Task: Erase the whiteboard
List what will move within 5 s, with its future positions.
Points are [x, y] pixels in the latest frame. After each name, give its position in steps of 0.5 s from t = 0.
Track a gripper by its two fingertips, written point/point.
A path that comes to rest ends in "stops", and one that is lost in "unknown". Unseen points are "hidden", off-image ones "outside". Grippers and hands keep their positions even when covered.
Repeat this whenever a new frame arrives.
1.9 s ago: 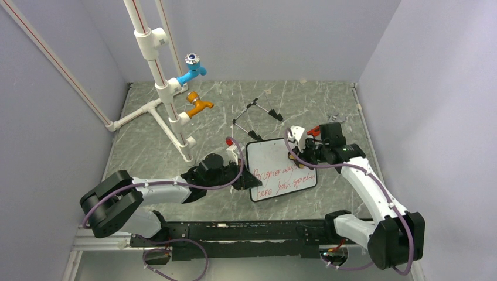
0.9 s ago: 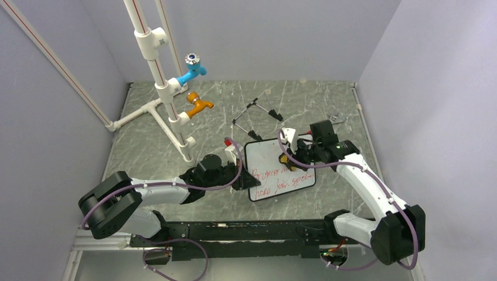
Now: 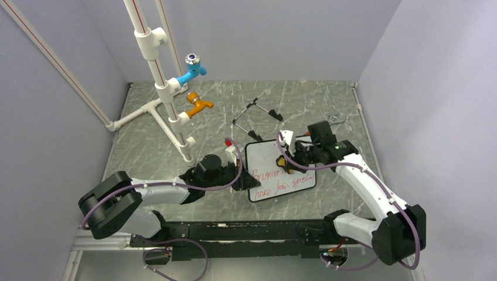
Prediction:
yellow and black eraser: [286, 165] [293, 155] [288, 155] [292, 148] [296, 147] [296, 148] [286, 147] [259, 153] [282, 158] [289, 158] [294, 158]
robot's right gripper: [285, 166]/[285, 166] [294, 156]/[294, 156] [287, 157]/[287, 157] [290, 161]/[291, 161] [296, 149]/[296, 149] [285, 157]/[285, 157] [285, 150]/[285, 150] [255, 155]/[255, 155] [280, 163]/[280, 163] [297, 155]/[297, 155] [297, 150]/[297, 150]

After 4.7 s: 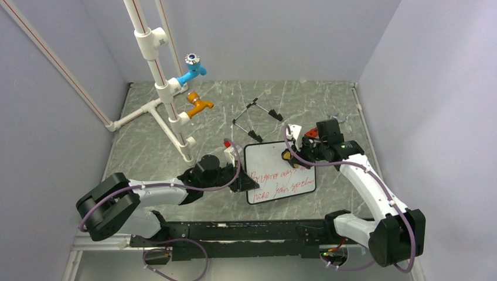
yellow and black eraser: [290, 158] [296, 158] [299, 153] [298, 152] [296, 151] [296, 159] [304, 148] [297, 151] [303, 154] [301, 141] [296, 145]
robot's right gripper: [291, 160]/[291, 160] [301, 151]/[301, 151] [292, 159]/[292, 158] [300, 154]/[300, 154] [298, 147]/[298, 147] [294, 162]/[294, 162] [303, 150]/[304, 149] [297, 150]/[297, 150] [304, 153]/[304, 153] [301, 142]/[301, 142] [299, 146]/[299, 146]

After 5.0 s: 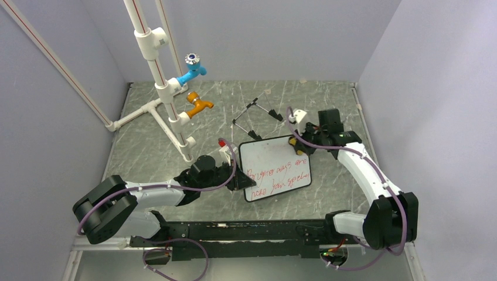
yellow and black eraser: [296, 145] [292, 156] [299, 156] [306, 144] [302, 148] [298, 151] [308, 154] [308, 160] [302, 147] [300, 160] [306, 154]
robot's right gripper: [295, 147]/[295, 147] [304, 149]/[304, 149] [299, 158]/[300, 158] [303, 147]/[303, 147] [307, 146]/[308, 146] [298, 153]/[298, 153] [309, 147]/[309, 147] [308, 161]/[308, 161] [297, 149]/[297, 149] [302, 160]/[302, 160] [292, 149]/[292, 149]

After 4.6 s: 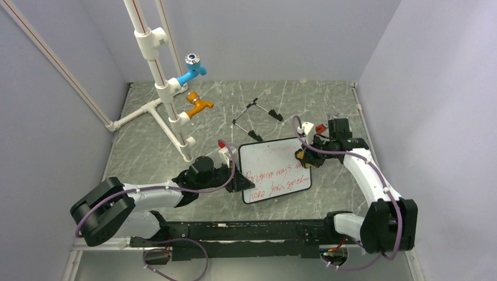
yellow and black eraser: [303, 159] [306, 153] [310, 147] [313, 143] [313, 146] [312, 145] [313, 155] [312, 149] [313, 147] [313, 151] [316, 154]
robot's right gripper: [303, 160]/[303, 160] [292, 149]/[292, 149] [308, 152]/[309, 152] [313, 141]/[313, 141] [312, 155]/[312, 155] [311, 140]/[311, 140] [312, 158]/[312, 158] [311, 149]/[311, 149] [312, 146]/[312, 145] [311, 156]/[311, 156] [320, 151]/[320, 151]

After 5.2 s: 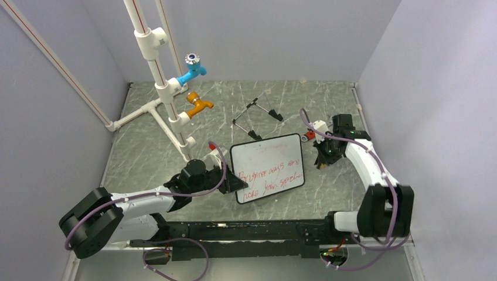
yellow and black eraser: [321, 161] [316, 166] [317, 166] [317, 166] [313, 159] [299, 146] [300, 151] [299, 143] [298, 155] [285, 167] [271, 166]
robot's right gripper: [323, 162]/[323, 161] [314, 167]/[317, 165] [310, 166]/[318, 161] [312, 168]/[318, 164] [312, 163]/[313, 163] [296, 147]/[296, 146] [300, 156]/[301, 156] [298, 143]/[298, 143] [301, 162]/[301, 161] [283, 165]/[283, 164] [270, 161]/[270, 161]

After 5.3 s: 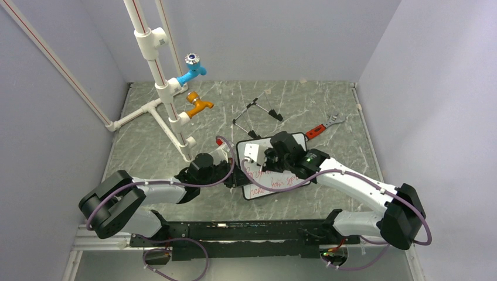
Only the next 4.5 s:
whiteboard with red writing: [273, 165] [273, 165] [271, 164] [268, 159] [266, 152] [260, 144] [270, 141] [277, 144] stops
yellow and black eraser: [269, 164] [273, 152] [283, 147] [303, 136] [312, 136] [312, 136] [312, 139] [312, 149] [316, 164] [321, 170]
robot's left gripper: [253, 181]/[254, 181] [254, 181]/[254, 181] [253, 181]/[253, 181] [241, 173]/[241, 174] [242, 174]/[243, 175] [237, 175]/[240, 179] [242, 171]/[243, 172] stops
robot's right gripper: [266, 161]/[266, 160] [279, 139]/[279, 139] [272, 151]/[273, 150] [304, 140]/[304, 139] [311, 139]/[311, 138] [310, 140]/[310, 140] [309, 141]/[310, 141] [311, 153]/[311, 153] [315, 178]/[318, 175] [312, 174]/[322, 159]

